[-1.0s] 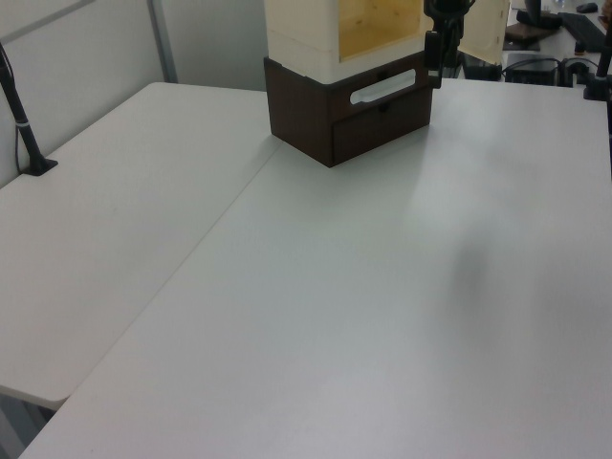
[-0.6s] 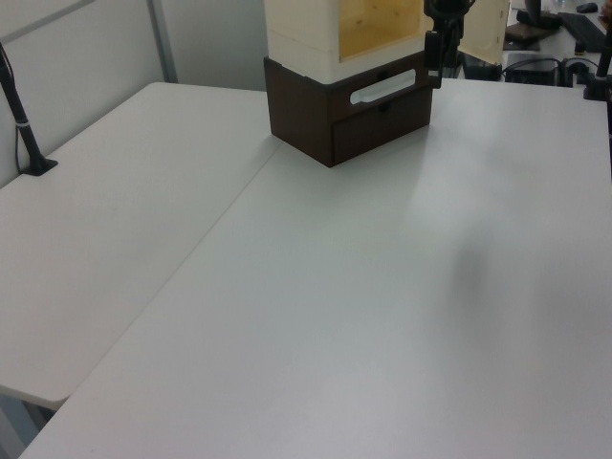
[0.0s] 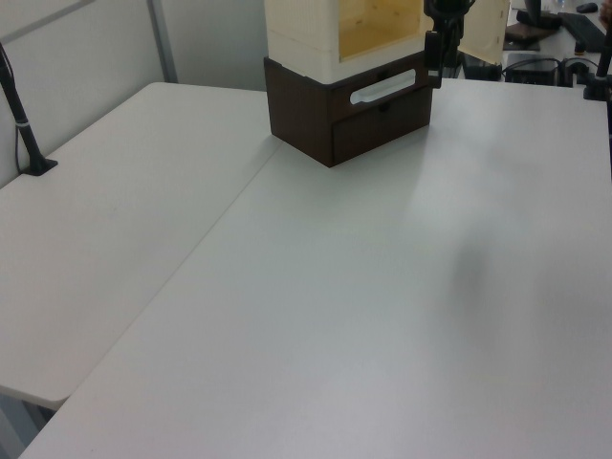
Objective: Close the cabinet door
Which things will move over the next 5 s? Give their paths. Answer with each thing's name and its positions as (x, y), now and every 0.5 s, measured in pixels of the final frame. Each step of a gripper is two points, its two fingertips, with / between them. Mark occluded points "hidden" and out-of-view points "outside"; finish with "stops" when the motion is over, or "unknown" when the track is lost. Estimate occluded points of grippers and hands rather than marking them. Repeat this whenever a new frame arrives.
cream cabinet door: (465, 13) (465, 13) (465, 13) (465, 13) (465, 13) (465, 13) (465, 13) (465, 13) (423, 19) (384, 14) (381, 13)
gripper: (449, 68)/(435, 88) (447, 76)/(439, 89) (446, 85)/(446, 85) (444, 65)/(443, 65) (461, 4)/(461, 4) outside outside outside outside outside outside

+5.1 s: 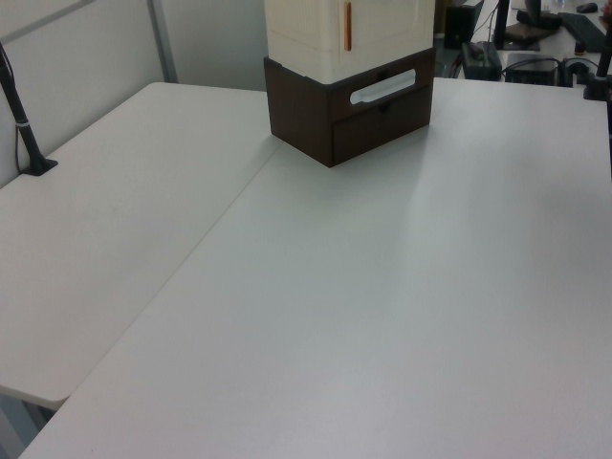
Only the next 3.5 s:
gripper: outside outside outside outside (397, 25)/(396, 25) (416, 55)/(416, 55) (437, 68)/(437, 69) (446, 70)/(440, 85)

